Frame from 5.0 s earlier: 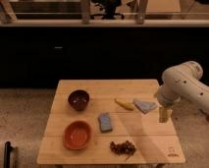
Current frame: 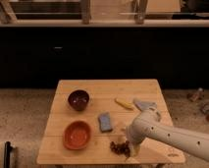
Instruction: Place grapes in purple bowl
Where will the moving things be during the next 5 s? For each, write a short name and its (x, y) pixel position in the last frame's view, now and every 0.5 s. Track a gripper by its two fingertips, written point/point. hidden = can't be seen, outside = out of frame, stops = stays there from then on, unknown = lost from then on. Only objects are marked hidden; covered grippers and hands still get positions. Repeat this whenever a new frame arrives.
bunch of dark red grapes: (123, 149) (121, 144) (119, 140) (117, 136) (115, 132) (113, 127) (111, 123) (109, 119) (107, 115) (105, 110) (103, 106)
robot's right gripper: (132, 153)/(122, 129) (130, 152)/(120, 130) (127, 146)/(122, 134) (125, 140)/(124, 138) (127, 135)/(127, 133) (127, 126)/(127, 125) (122, 120)/(121, 118) (117, 113)/(116, 112) (112, 106)/(111, 104) (106, 102)/(105, 101) (102, 99)/(102, 97)

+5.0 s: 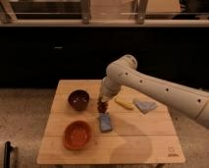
bunch of dark red grapes: (103, 106) (100, 105) (98, 104) (95, 104) (93, 103) (90, 102) (88, 101) (85, 100) (83, 99) (80, 98) (78, 97)
robot's right gripper: (102, 99)/(102, 97) (97, 96)/(97, 94) (97, 93)/(96, 91) (95, 89)/(94, 88) (91, 87)/(91, 86) (88, 86)/(87, 85) (85, 86)/(85, 85) (84, 86)/(83, 85) (81, 88)/(81, 87) (80, 88)/(79, 87) (79, 89)/(79, 87)

